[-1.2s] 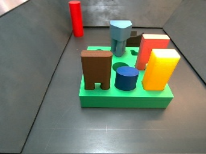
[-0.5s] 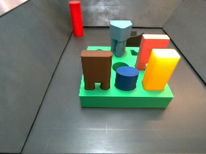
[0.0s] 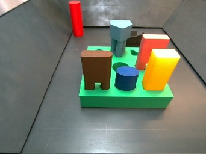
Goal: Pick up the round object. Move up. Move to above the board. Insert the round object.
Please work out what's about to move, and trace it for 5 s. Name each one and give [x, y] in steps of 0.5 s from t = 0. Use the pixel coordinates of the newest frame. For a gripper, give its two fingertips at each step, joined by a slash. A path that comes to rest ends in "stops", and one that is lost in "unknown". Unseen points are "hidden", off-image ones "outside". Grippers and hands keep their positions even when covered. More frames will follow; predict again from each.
red cylinder: [76, 19] [76, 19] [76, 19] [76, 19] [75, 18] [75, 17] [74, 14] [76, 8] [76, 3] [75, 1] [77, 2]
gripper: [87, 1]/outside [83, 3]/[64, 3] [83, 9]/[65, 9] [80, 11]/[69, 11] [80, 10]/[72, 10] [79, 9]/[70, 9] [78, 2]/[70, 1] outside outside outside outside

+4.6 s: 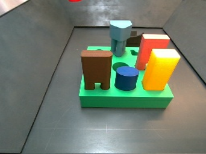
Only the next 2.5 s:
red cylinder: [75, 1] [77, 3] [84, 6] [95, 11] [106, 19] [119, 30]
gripper: outside outside outside outside outside [130, 18]/[113, 18]

